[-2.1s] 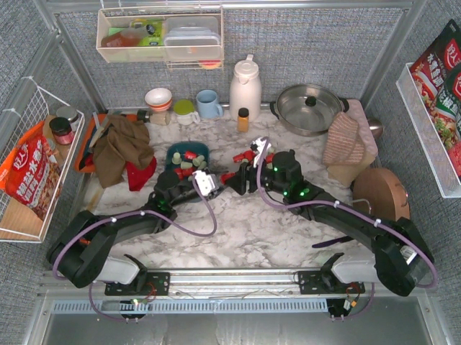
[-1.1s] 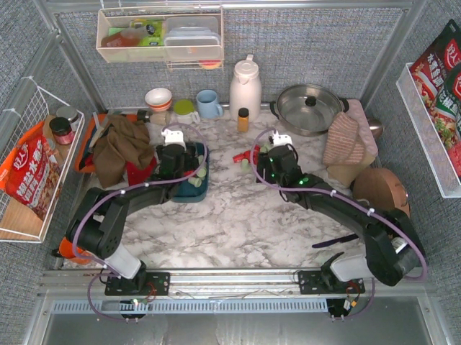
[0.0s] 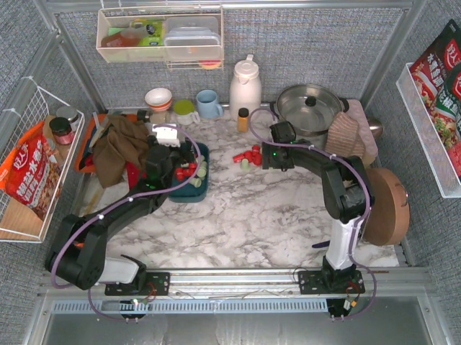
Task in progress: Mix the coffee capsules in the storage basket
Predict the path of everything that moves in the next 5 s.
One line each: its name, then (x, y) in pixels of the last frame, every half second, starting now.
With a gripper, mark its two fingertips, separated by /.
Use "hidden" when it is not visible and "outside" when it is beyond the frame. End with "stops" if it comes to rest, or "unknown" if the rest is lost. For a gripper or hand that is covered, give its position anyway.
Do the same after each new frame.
pale green coffee capsule: hidden hidden hidden hidden (233, 180) (225, 170) (217, 160) hidden hidden hidden (184, 191)
robot's left gripper: (167, 142)/(192, 142) (167, 142)/(192, 143) (195, 147)/(216, 159) (226, 169)/(236, 194) (231, 176)/(237, 193) (233, 181)/(235, 188) (220, 163)/(224, 170) (193, 173)/(195, 180) (183, 179)/(187, 193) (183, 166)/(191, 189) (186, 151)/(197, 175)
robot's right gripper: (266, 166)/(281, 166) (267, 167)/(278, 166) (263, 170)/(274, 169) (234, 181)/(240, 178) (227, 186)/(233, 182) (223, 186)/(229, 182) (234, 176)/(246, 170) (247, 176)/(262, 172) (238, 166)/(254, 163) (242, 161)/(253, 158) (244, 161)/(249, 160)

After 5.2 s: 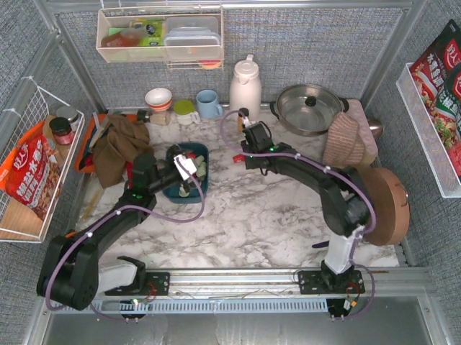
pale green coffee capsule: hidden hidden (225, 181) (225, 181) hidden hidden (176, 193) stops
robot's left gripper: (193, 152)/(206, 175) (219, 164)/(228, 189) (225, 171)/(231, 191) (229, 177)/(231, 186) (209, 172)/(211, 181) (175, 180)/(178, 189) (168, 168)/(176, 189) (172, 152)/(184, 175) (175, 144)/(190, 166) (178, 145)/(193, 167) (182, 146)/(195, 169)
robot's right gripper: (248, 162)/(254, 160) (234, 175)/(239, 174) (226, 176)/(230, 174) (225, 176)/(228, 174) (231, 169)/(242, 163) (236, 171)/(248, 166) (234, 164)/(249, 161) (232, 159)/(247, 154) (236, 162)/(247, 158) stops

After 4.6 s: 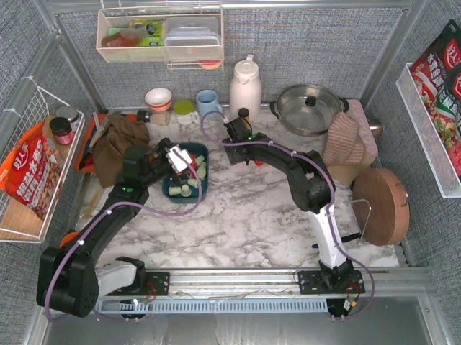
red coffee capsule: hidden hidden hidden hidden (222, 172) hidden (216, 168) (200, 174) (185, 180) (179, 183) (179, 184)
robot's left gripper: (179, 145)/(193, 167) (183, 147)/(196, 170) (206, 161)/(216, 186) (218, 164)/(226, 184) (224, 169)/(229, 183) (226, 172)/(228, 178) (216, 158)/(220, 164) (189, 154)/(194, 158) (183, 170)/(188, 176) (174, 162)/(189, 179) (178, 147)/(197, 163)
robot's right gripper: (234, 159)/(246, 154) (237, 159)/(245, 156) (233, 166)/(242, 163) (223, 172)/(229, 170) (218, 175)/(224, 172) (219, 174)/(226, 171) (232, 162)/(245, 159) (249, 165)/(265, 163) (255, 159)/(269, 157) (254, 158)/(265, 156) (256, 156)/(260, 156)

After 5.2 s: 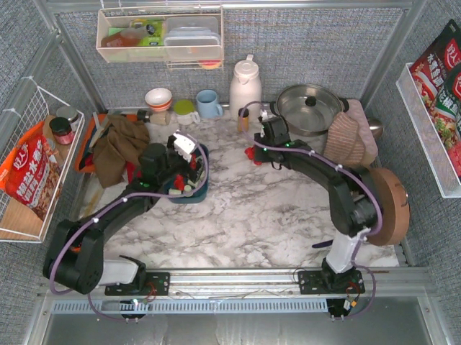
red coffee capsule: (257, 160) (239, 166) (220, 171) hidden hidden hidden hidden hidden hidden hidden hidden
red coffee capsule: hidden hidden hidden hidden hidden (270, 157) (270, 157) hidden (215, 177) stops
robot's left gripper: (189, 149)/(208, 165) (217, 160)/(227, 182) (221, 163)/(229, 181) (220, 159)/(224, 168) (193, 167)/(198, 175) (179, 181)/(186, 187) (172, 173)/(189, 186) (188, 165)/(206, 184) (208, 169)/(221, 192) (213, 175)/(219, 187) (211, 170)/(215, 177)
robot's right gripper: (255, 156)/(260, 155) (230, 163)/(235, 161) (219, 167)/(223, 166) (224, 162)/(234, 159) (258, 150)/(274, 150) (260, 151)/(278, 151) (264, 157)/(275, 156) (254, 156)/(264, 155) (211, 179)/(218, 175) (207, 183)/(213, 179) (212, 174)/(222, 168)

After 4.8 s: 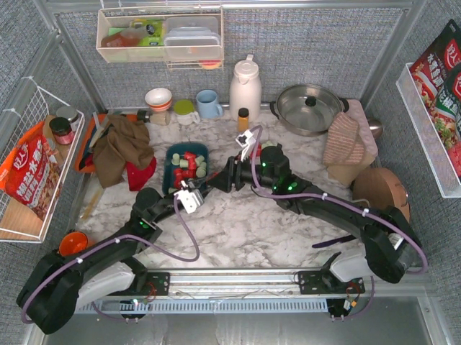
red coffee capsule: (212, 178) hidden hidden hidden hidden hidden hidden hidden (184, 183) (184, 183) hidden
pale green coffee capsule: (269, 144) hidden hidden hidden (250, 150) (224, 155) (208, 173) (201, 167) hidden hidden hidden
robot's left gripper: (215, 177)/(218, 182) (199, 159)/(205, 164) (181, 164)/(192, 168) (171, 157)/(195, 163) (183, 153)/(205, 165) (200, 159)/(217, 181) (206, 165)/(217, 182) (200, 161)/(208, 170) (179, 162)/(189, 164) (174, 163)/(194, 165) (166, 156)/(189, 159)
robot's right gripper: (207, 181)/(214, 176) (239, 145)/(255, 143) (260, 139)/(271, 139) (260, 146)/(267, 146) (260, 147)/(264, 147) (226, 153)/(229, 151) (210, 173)/(213, 171) (213, 165)/(223, 159) (253, 136)/(267, 136) (262, 144)/(275, 141) (262, 147)/(272, 145)

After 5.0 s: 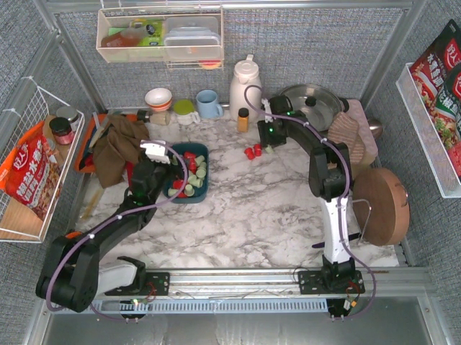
pale green coffee capsule: (269, 149) hidden (241, 152) (221, 160) (208, 172) (205, 173) hidden hidden (188, 176) stops
robot's left gripper: (166, 156)/(189, 159) (167, 151)/(191, 156) (194, 155)/(212, 170) (206, 165)/(221, 189) (206, 165)/(221, 189) (208, 171)/(216, 183) (191, 158)/(202, 166) (171, 162)/(183, 165) (159, 161)/(183, 163) (159, 157)/(184, 159) (168, 155)/(191, 160)
robot's right gripper: (262, 147)/(272, 146) (265, 151)/(270, 150) (254, 153)/(259, 152) (218, 165)/(221, 164) (208, 179)/(211, 177) (207, 183)/(211, 181) (218, 170)/(231, 165) (240, 152)/(255, 148) (248, 148)/(262, 146) (257, 152)/(268, 152) (261, 153)/(266, 153)

